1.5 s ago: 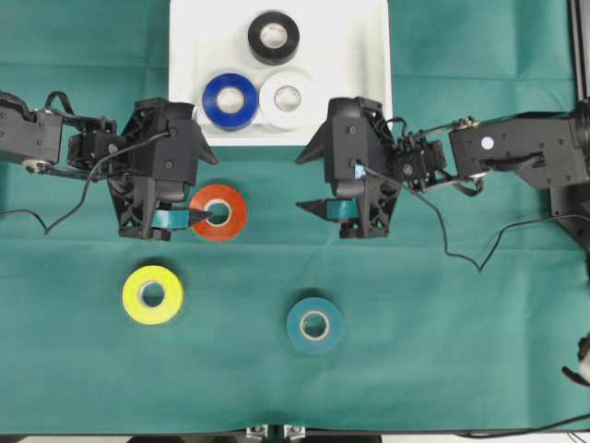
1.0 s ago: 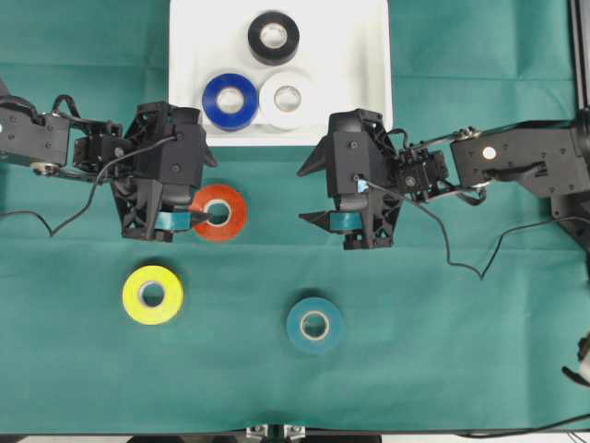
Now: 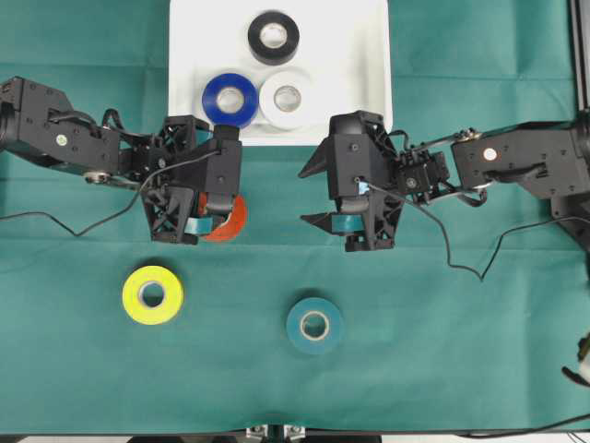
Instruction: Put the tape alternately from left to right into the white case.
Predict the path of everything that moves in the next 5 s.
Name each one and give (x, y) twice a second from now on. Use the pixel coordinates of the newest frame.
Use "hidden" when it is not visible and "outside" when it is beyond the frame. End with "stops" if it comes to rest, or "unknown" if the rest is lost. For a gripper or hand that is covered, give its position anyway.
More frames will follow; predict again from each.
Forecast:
red tape roll: (218, 212) (217, 210) (217, 209) (231, 202) (243, 133) (275, 78) (289, 57) (303, 35) (347, 30) (336, 37) (336, 37)
robot's left gripper: (219, 192) (219, 187) (219, 188) (231, 178) (242, 109) (271, 53) (291, 1) outside (305, 5) (292, 10) (290, 13)
robot's right gripper: (314, 193) (315, 193) (314, 193) (315, 195) (315, 200) (313, 202) stops

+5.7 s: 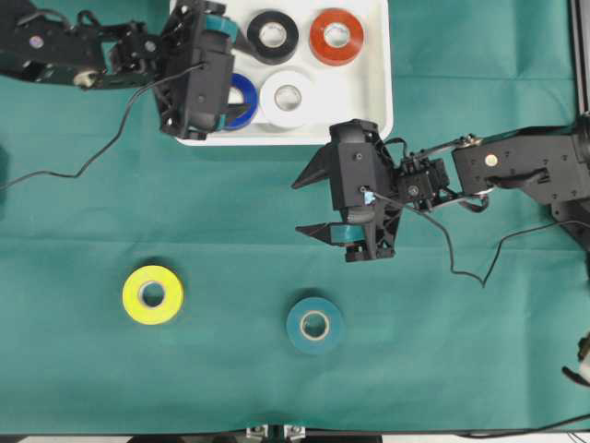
teal tape roll: (314, 325) (314, 325) (314, 325) (314, 325) (314, 325) (314, 325) (314, 325) (314, 325) (316, 324) (316, 319) (313, 290)
robot's left gripper: (243, 78) (219, 114) (194, 144) (186, 179) (183, 181) stops
robot's right gripper: (309, 205) (309, 205) (309, 205) (309, 205) (312, 225) (329, 283) (322, 296) (317, 297) (317, 297) (316, 299) (318, 285)

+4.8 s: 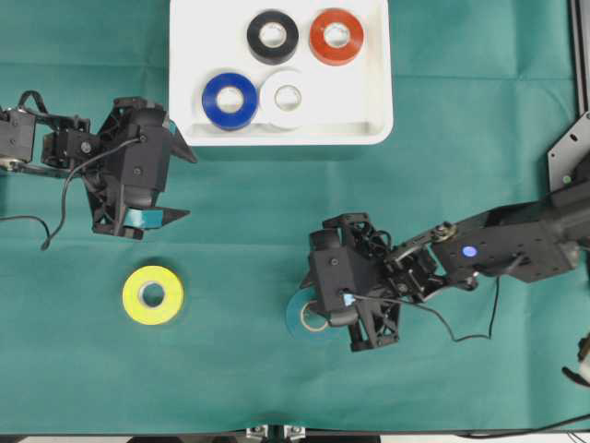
teal tape roll: (314, 316) (312, 253) (313, 189) (331, 123) (346, 88) (346, 86) (344, 90) (343, 94) stops
robot's left gripper: (182, 182) (182, 182) (181, 182) (179, 182) (179, 182) (179, 182) (179, 183) (178, 185) (172, 194) (171, 201) (166, 211)
robot's right gripper: (316, 294) (310, 249) (321, 165) (344, 93) (359, 67) (359, 65) (359, 65) (359, 65) (354, 73) (339, 115) (335, 174)

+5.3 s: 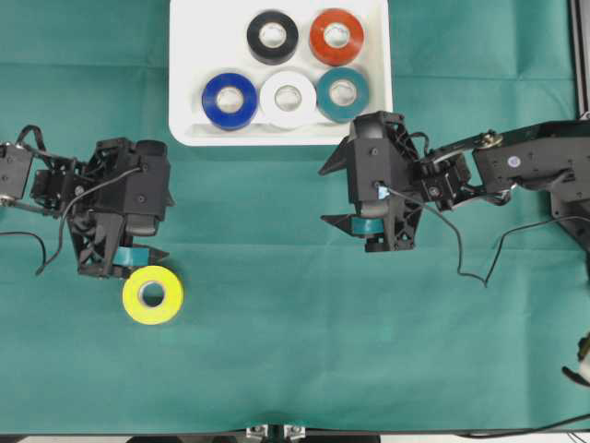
yellow tape roll: (153, 294) (153, 294) (153, 294) (153, 294) (153, 294) (153, 288) (151, 287) (152, 277) (155, 259) (166, 211) (183, 142)
robot's left gripper: (160, 224) (149, 253) (143, 264) (145, 266) (150, 268) (149, 267) (148, 265) (145, 267) (145, 254) (161, 178) (174, 106)

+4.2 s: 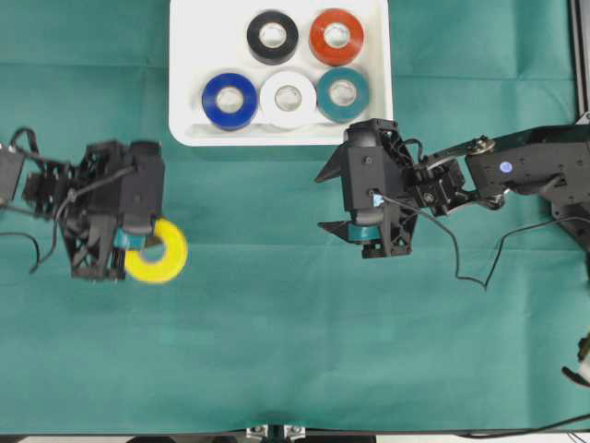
yellow tape roll: (156, 251) (173, 182) (190, 113) (207, 57) (217, 34) stops
robot's left gripper: (153, 227) (164, 144) (186, 86) (205, 28) (213, 7) (215, 7) (215, 12) (200, 71) (191, 141) (202, 179) (198, 182)

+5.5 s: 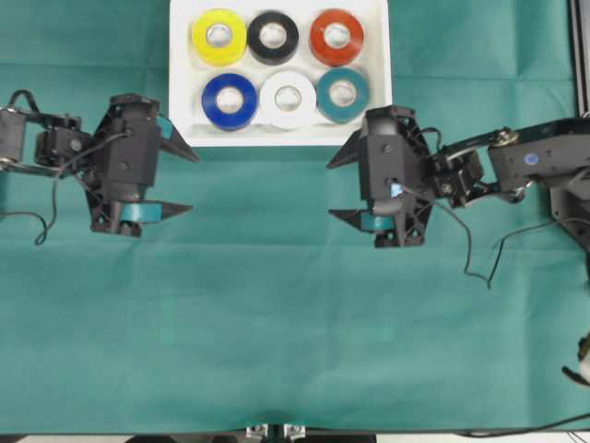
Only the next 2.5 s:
robot's left gripper: (181, 179) (144, 172) (116, 166) (95, 163) (82, 161) (74, 160)
robot's right gripper: (344, 186) (369, 180) (389, 172) (415, 164) (454, 152) (488, 146)

